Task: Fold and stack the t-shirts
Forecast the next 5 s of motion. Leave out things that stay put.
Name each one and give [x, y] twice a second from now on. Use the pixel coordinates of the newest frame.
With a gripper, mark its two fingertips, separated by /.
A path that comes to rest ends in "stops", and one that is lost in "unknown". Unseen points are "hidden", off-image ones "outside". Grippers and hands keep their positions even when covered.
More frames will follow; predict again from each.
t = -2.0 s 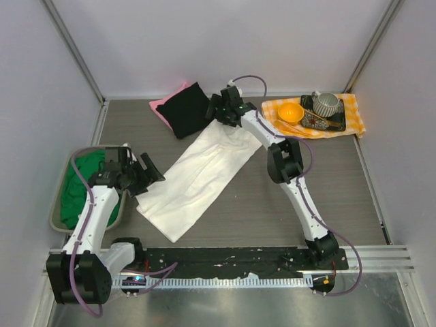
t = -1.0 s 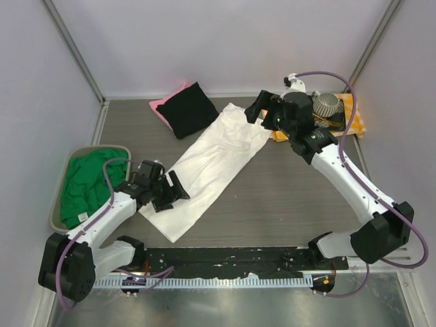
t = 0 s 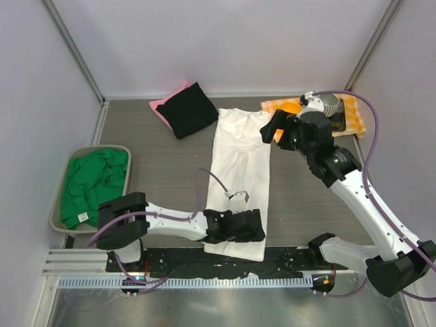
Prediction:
robot's left gripper: [246, 236]/[264, 235] [222, 224]/[243, 223] [181, 233]/[198, 227] [184, 237]/[200, 232] [195, 236]/[199, 235] [204, 226]/[204, 226] [232, 226]/[232, 226] [249, 247]/[249, 247] [228, 239]/[253, 246] [191, 222]/[214, 219] [206, 238]/[225, 234]
robot's right gripper: [263, 131]/[286, 135] [263, 148]/[286, 151] [260, 155]/[283, 158] [260, 157]/[282, 160] [260, 160]/[282, 163] [262, 161]/[284, 163] [263, 160]/[285, 163] [263, 161]/[285, 163] [259, 165]/[281, 168] [259, 189]/[280, 194] [258, 226]/[278, 231]

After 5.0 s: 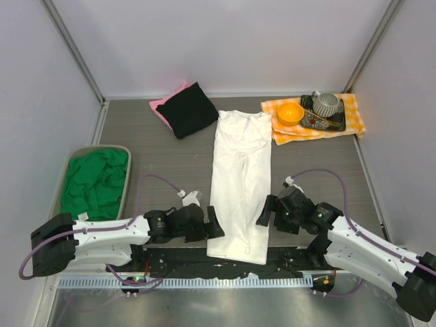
robot's left gripper: [205, 237]/[224, 233] [208, 251]/[225, 248] [210, 251]/[226, 246] [215, 251]/[229, 246] [209, 251]/[221, 247] [215, 250]/[224, 248] [210, 239]/[215, 238] [212, 226]/[219, 225] [195, 240]/[209, 236] [210, 246]/[219, 244] [215, 245]/[215, 245]
robot's right gripper: [258, 224]/[277, 229] [260, 233]/[279, 239] [255, 242]/[271, 247] [255, 252]/[268, 255] [256, 255]/[263, 257] [259, 256]/[259, 256] [257, 247]/[257, 247] [251, 228]/[251, 228] stops

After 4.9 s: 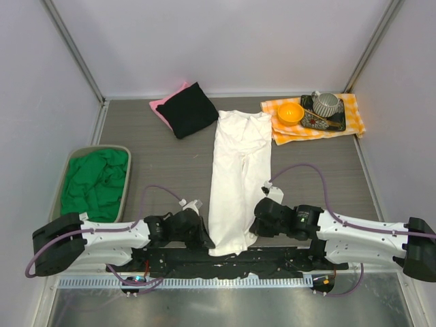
white t-shirt with daisy print: [240, 181] [240, 179] [242, 166] [242, 162] [243, 159] stops
robot's left gripper: [214, 246]/[215, 246] [213, 236]/[213, 236] [222, 197]/[222, 197] [219, 186]/[219, 186] [227, 166]/[227, 166] [214, 154]/[229, 143] [205, 144]/[218, 132] [227, 176]/[236, 167] [235, 182]/[245, 174] [228, 184]/[242, 177] [227, 185]/[240, 178]
robot's right gripper: [252, 231]/[252, 231] [252, 227]/[252, 227] [261, 200]/[261, 200] [263, 185]/[263, 185] [264, 172]/[264, 172] [255, 150]/[269, 158] [254, 133]/[272, 143] [252, 154]/[273, 159] [257, 164]/[278, 168] [248, 162]/[268, 167] [236, 168]/[251, 179]

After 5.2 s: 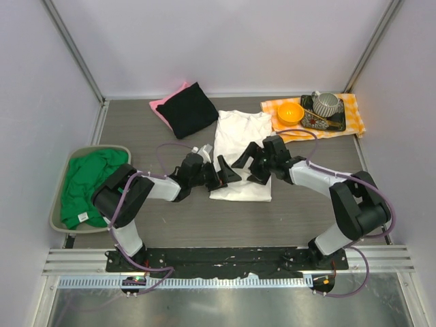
white t-shirt with daisy print: [242, 157] [242, 157] [242, 157] [242, 157] [242, 157] [242, 157] [242, 157] [242, 157] [242, 157] [241, 158] [237, 176]
robot's left gripper: [227, 185]/[240, 178] [225, 187]/[238, 180] [223, 189]/[236, 182] [205, 203]/[223, 197] [207, 206]/[223, 198] [216, 198]/[228, 190] [221, 194]/[221, 194] [221, 194]/[221, 194] [219, 194]/[219, 194] [217, 196]/[217, 196] [216, 215]/[216, 215]
robot's right gripper: [233, 167]/[248, 178] [230, 153]/[244, 164] [237, 131]/[253, 140] [265, 162]/[286, 168] [269, 186]/[289, 192] [269, 190]/[287, 197] [266, 193]/[284, 199] [262, 198]/[276, 205] [261, 194]/[270, 199] [261, 195]/[261, 195] [262, 213]/[262, 213]

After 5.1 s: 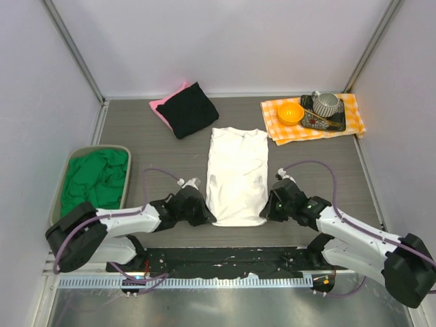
white t-shirt with daisy print: [237, 178] [231, 184] [226, 167] [230, 162] [228, 157] stops
robot's left gripper: [215, 219]/[215, 219] [218, 224]/[218, 224] [206, 179]/[206, 179] [206, 158]/[206, 158] [205, 142]/[205, 142] [190, 140]/[208, 129] [221, 148]/[236, 139] [217, 173]/[231, 165] [213, 173]/[227, 165] [186, 177]/[205, 169] [165, 194]/[182, 182]
robot's right gripper: [262, 215]/[262, 215] [264, 209]/[264, 209] [252, 172]/[252, 172] [255, 149]/[256, 149] [249, 134]/[251, 135] [246, 118]/[265, 127] [229, 128]/[243, 138] [226, 154]/[237, 163] [224, 162]/[242, 166] [230, 190]/[249, 176] [245, 201]/[249, 184]

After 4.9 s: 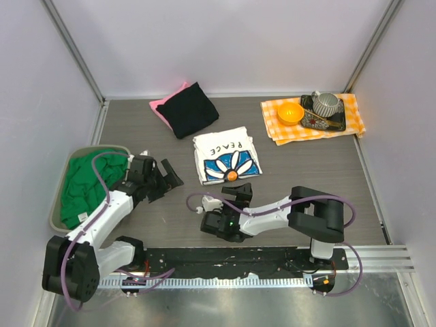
white t-shirt with daisy print: [226, 156] [226, 156] [225, 152] [224, 149] [224, 157] [225, 163] [223, 169] [223, 173] [222, 174] [227, 173] [232, 140]
robot's left gripper: [165, 194]/[183, 182] [166, 192]/[182, 179] [171, 192]/[186, 178] [173, 187]/[187, 173] [180, 185]/[192, 172] [195, 188]/[200, 173] [198, 184]/[202, 169] [203, 180]/[205, 166] [206, 183]/[207, 176] [212, 175]/[213, 175] [223, 133]/[224, 132]
robot's right gripper: [244, 201]/[249, 183] [236, 192]/[241, 176] [236, 175]/[244, 159] [238, 170]/[238, 170] [240, 170]/[240, 170] [240, 178]/[240, 178] [238, 180]/[238, 180] [235, 186]/[235, 185] [235, 186]/[235, 186] [235, 194]/[247, 175] [245, 188]/[267, 178]

